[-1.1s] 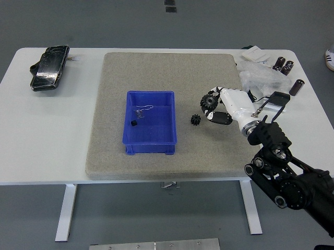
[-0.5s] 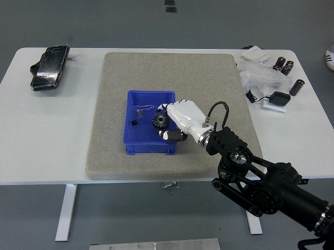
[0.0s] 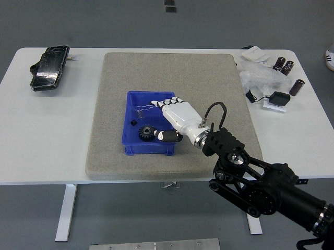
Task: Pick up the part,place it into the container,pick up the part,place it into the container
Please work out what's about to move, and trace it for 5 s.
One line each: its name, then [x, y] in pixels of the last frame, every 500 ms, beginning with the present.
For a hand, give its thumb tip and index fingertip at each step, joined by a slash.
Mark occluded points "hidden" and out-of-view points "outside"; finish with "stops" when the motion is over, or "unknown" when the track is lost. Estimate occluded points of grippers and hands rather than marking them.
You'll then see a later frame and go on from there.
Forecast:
small black gear: hidden [196, 120] [196, 120] [196, 120] [196, 121] [196, 121] [196, 120] [196, 120] [197, 120] [196, 115] [185, 107]
white and black robot hand: [153, 132]/[151, 103] [178, 100]/[183, 79] [195, 124]/[198, 109] [189, 127]/[191, 112] [198, 123]/[194, 114] [198, 122]/[193, 113] [192, 123]/[190, 108] [181, 130]/[190, 107] [187, 129]/[192, 111] [193, 121]/[192, 111] [183, 115]/[181, 102]

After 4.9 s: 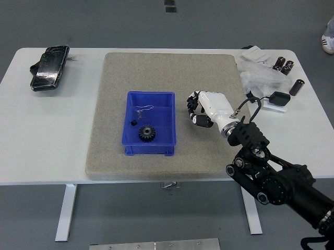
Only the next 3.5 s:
small black gear: [192, 103] [156, 121] [150, 129] [157, 128] [160, 128] stops
white and black robot hand: [190, 110]/[188, 99] [155, 133]/[152, 114] [142, 136]/[140, 107] [180, 104]/[186, 83] [208, 88]/[215, 74] [228, 86]/[234, 75] [231, 90]/[236, 80] [239, 86]/[243, 77]

